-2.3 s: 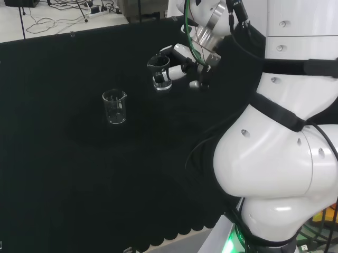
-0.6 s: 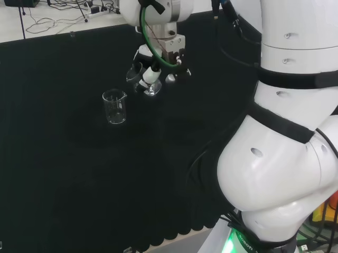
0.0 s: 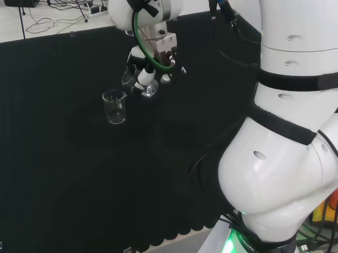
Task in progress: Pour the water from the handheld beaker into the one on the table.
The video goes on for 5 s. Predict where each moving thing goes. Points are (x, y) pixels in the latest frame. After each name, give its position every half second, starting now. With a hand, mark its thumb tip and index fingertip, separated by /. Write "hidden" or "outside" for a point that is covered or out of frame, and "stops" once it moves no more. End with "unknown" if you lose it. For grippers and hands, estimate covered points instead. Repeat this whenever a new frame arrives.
clear glass beaker: (139, 82) (137, 83) (134, 82) (133, 82) (133, 81) (132, 81) stops
black and white robot hand: (134, 91)/(129, 70) (133, 92)/(125, 71) (132, 93)/(123, 72) (131, 92)/(121, 72) (130, 92)/(120, 71) (129, 92)/(119, 71) (129, 91)/(118, 70) (130, 91)/(118, 71) (129, 91)/(118, 71) stops

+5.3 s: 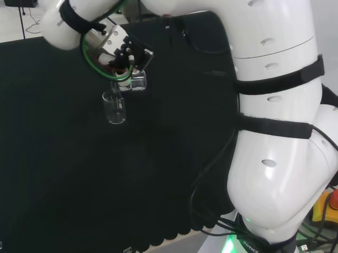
black and white robot hand: (126, 92)/(115, 72) (123, 91)/(111, 72) (120, 91)/(108, 72) (121, 90)/(108, 71) (124, 89)/(111, 70) (123, 90)/(110, 72) (124, 92)/(110, 74) (123, 91)/(110, 73) (122, 88)/(108, 71) stops

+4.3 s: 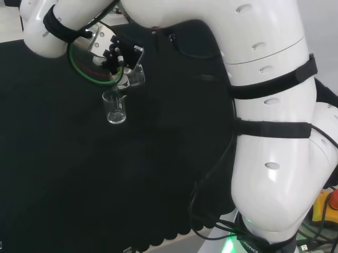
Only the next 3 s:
clear glass beaker: (127, 77) (125, 77) (122, 78) (119, 79) (116, 80) (125, 77) (129, 74)
black and white robot hand: (125, 89)/(111, 72) (123, 89)/(109, 72) (120, 90)/(106, 72) (118, 91)/(103, 73) (114, 91)/(100, 74) (123, 88)/(110, 70) (126, 84)/(114, 65)

